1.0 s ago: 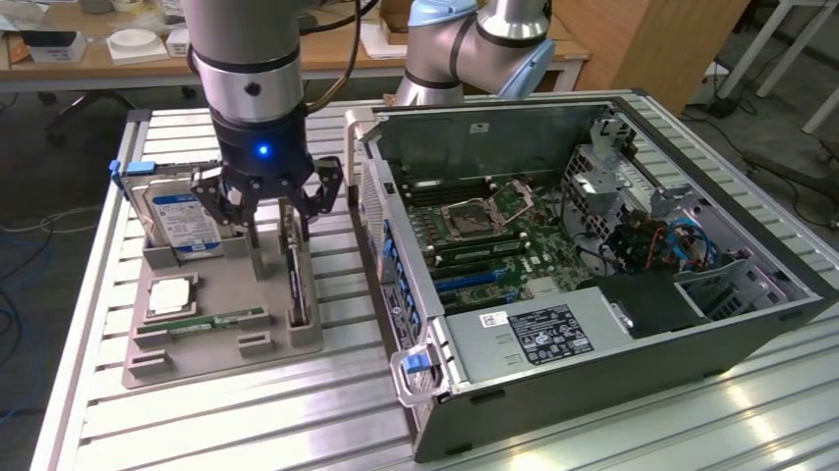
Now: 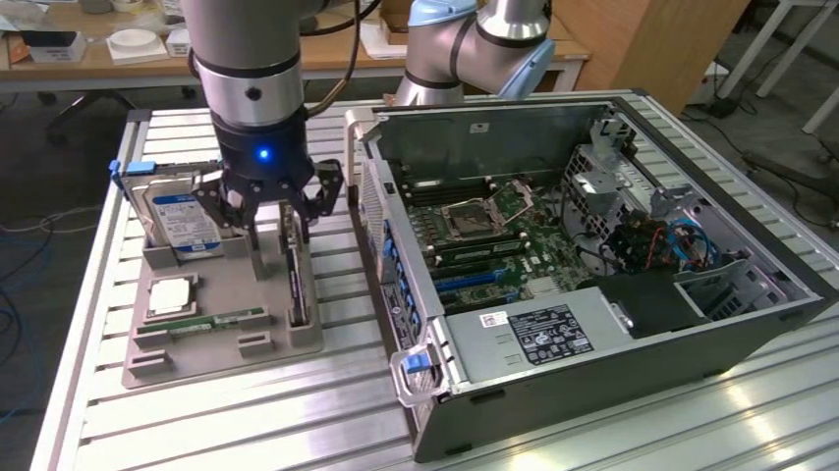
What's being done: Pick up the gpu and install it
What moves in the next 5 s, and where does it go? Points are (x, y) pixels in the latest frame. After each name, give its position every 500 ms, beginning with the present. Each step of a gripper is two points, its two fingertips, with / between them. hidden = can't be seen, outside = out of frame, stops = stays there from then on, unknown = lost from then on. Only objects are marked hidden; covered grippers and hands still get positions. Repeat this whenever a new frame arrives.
gripper: (304, 242)/(259, 248) (304, 243)/(259, 249) (304, 244)/(259, 250) (304, 245)/(260, 251) (304, 247)/(260, 253) (305, 249)/(261, 255) (310, 252)/(266, 257) (312, 258)/(269, 264) (314, 265)/(271, 270) stops

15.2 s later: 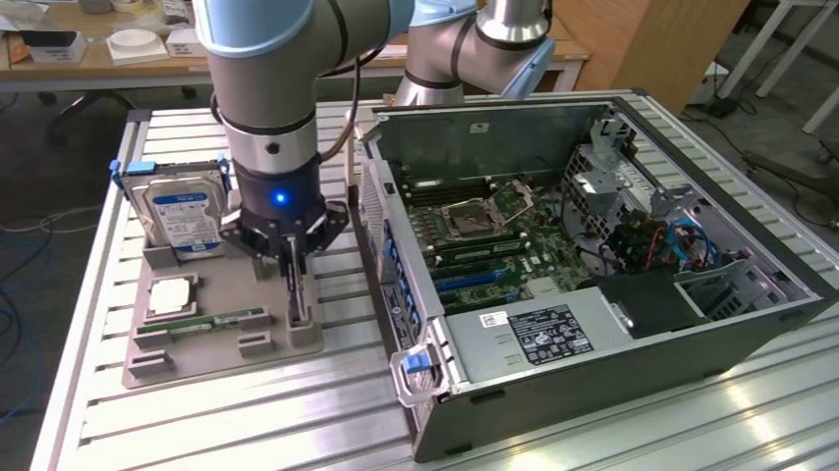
slim graphics card: (295, 268) (295, 267) (295, 265) (294, 262) (294, 259) (293, 256) (293, 254) (292, 252) (291, 250) stops
gripper: (301, 272)/(287, 274) (300, 270)/(286, 272) (300, 267)/(286, 269) (300, 265)/(285, 267) (299, 262)/(285, 264) (299, 261)/(285, 262) (299, 259)/(284, 261) (298, 257)/(284, 259) stops

